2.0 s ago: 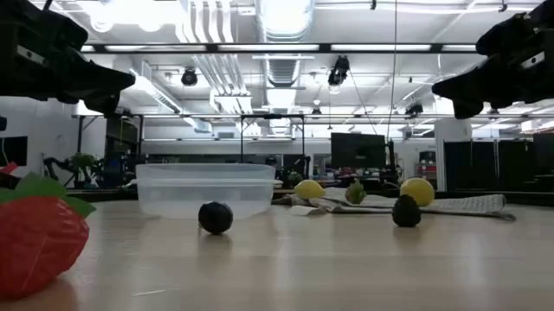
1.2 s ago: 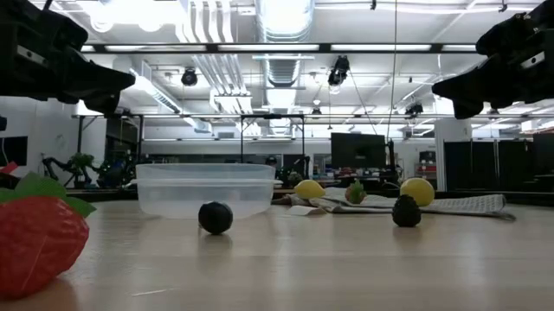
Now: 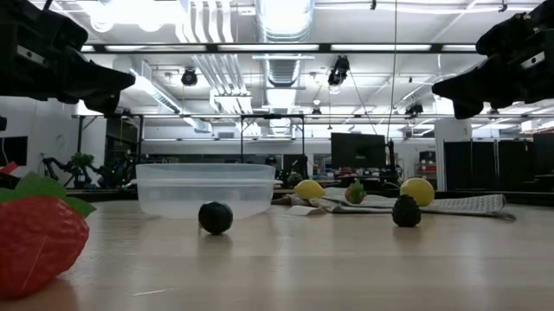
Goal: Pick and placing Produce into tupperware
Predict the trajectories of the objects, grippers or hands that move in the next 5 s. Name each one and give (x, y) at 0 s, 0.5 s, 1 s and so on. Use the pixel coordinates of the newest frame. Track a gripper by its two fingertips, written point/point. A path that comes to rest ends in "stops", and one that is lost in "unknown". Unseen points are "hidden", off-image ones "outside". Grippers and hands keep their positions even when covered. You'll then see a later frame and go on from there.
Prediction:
robot's left gripper: (129, 83)/(129, 83) (129, 83)/(129, 83) (129, 83)/(129, 83) (129, 81)/(129, 81) (134, 71)/(134, 71) (134, 70)/(134, 70) (135, 59)/(135, 59) (136, 57)/(136, 57) (138, 60)/(138, 60) (138, 61)/(138, 61) (138, 66)/(138, 66)
robot's right gripper: (432, 92)/(432, 92) (432, 92)/(432, 92) (432, 92)/(432, 92) (431, 88)/(431, 88) (428, 59)/(425, 63) (408, 68)/(399, 75) (416, 108)/(402, 107) (424, 140)/(405, 139) (435, 180)/(408, 177) (429, 201)/(404, 195) (425, 204)/(404, 200)

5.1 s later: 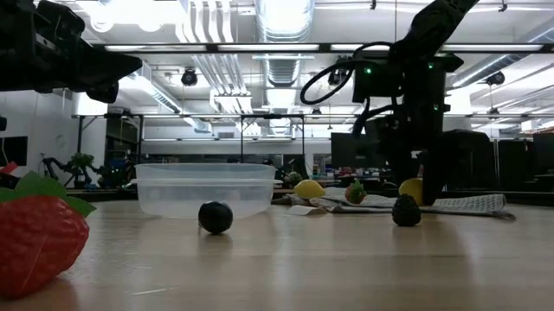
large yellow lemon: (416, 193) (397, 172) (378, 151) (348, 137) (299, 131) (256, 133) (241, 159) (240, 165) (230, 188) (244, 190) (250, 190)
robot's right gripper: (427, 206)/(406, 201) (424, 206)/(407, 201) (406, 187)/(395, 183) (331, 116)/(331, 121) (290, 116)/(289, 120) (245, 145)/(244, 146) (236, 173)/(234, 170) (236, 173)/(234, 171) (237, 173)/(234, 171) (238, 158)/(237, 157) (286, 126)/(286, 126)

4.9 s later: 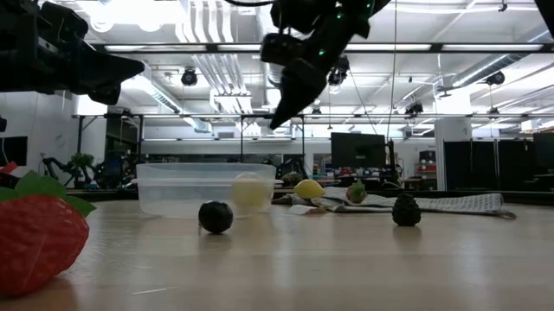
strawberry with green leaves: (357, 194) (357, 194) (357, 194) (357, 194) (358, 194) (360, 194) (363, 194) (360, 183) (335, 171) (298, 162) (261, 154)
robot's right gripper: (271, 129)/(271, 128) (328, 135)/(332, 137) (331, 165)/(342, 163) (344, 191)/(357, 185) (348, 196)/(360, 190) (354, 200)/(365, 193) (359, 199)/(364, 196) (359, 190)/(364, 187) (331, 155)/(337, 154) (266, 108)/(272, 111) (239, 132)/(245, 135)

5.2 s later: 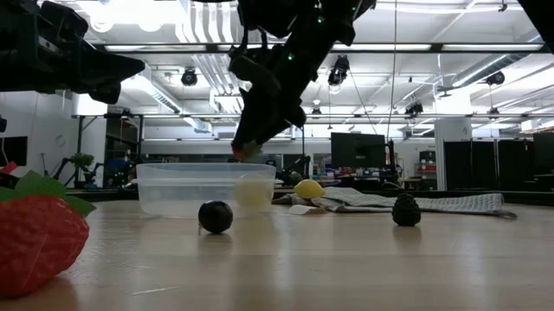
strawberry with green leaves: (246, 150) (247, 176) (248, 182) (248, 182) (242, 195) hidden hidden hidden hidden hidden hidden
robot's left gripper: (141, 70)/(141, 70) (141, 71)/(141, 71) (141, 72)/(141, 72) (141, 72)/(141, 72) (141, 72)/(141, 72) (141, 72)/(141, 72) (141, 72)/(141, 72) (142, 72)/(142, 72) (143, 79)/(143, 79) stops
robot's right gripper: (238, 148)/(244, 150) (241, 177)/(247, 177) (242, 181)/(249, 181) (241, 179)/(248, 180) (239, 179)/(249, 179) (233, 141)/(243, 144) (253, 80)/(256, 81) (296, 134)/(297, 128) (314, 169)/(306, 160) (310, 183)/(303, 176) (311, 195)/(305, 188)

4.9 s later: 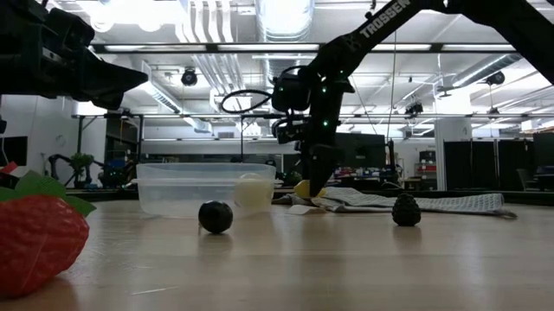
small yellow lemon: (309, 190) (309, 190) (308, 190) (302, 182) (287, 162) (272, 142) (241, 126) (225, 150) (226, 174) (227, 178) (222, 189)
robot's right gripper: (312, 196)/(306, 188) (309, 196)/(303, 189) (313, 197)/(308, 192) (311, 196)/(308, 193) (303, 181)/(300, 177) (278, 149)/(276, 146) (239, 127)/(240, 125) (223, 155)/(224, 152) (224, 183)/(223, 178) stops

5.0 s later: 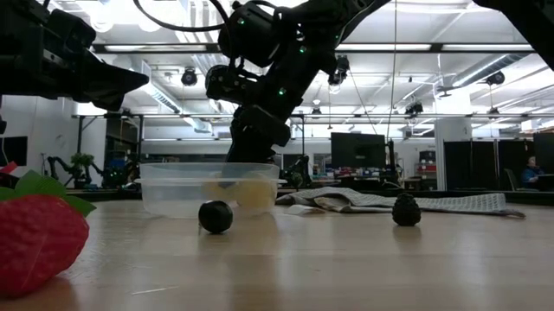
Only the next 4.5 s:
robot's right gripper: (221, 184)/(222, 178) (219, 170)/(220, 165) (221, 112)/(223, 111) (245, 59)/(244, 63) (308, 52)/(302, 62) (344, 20)/(333, 40) (392, 73)/(374, 86) (392, 126)/(377, 138) (395, 167)/(382, 176) (402, 196)/(393, 202)

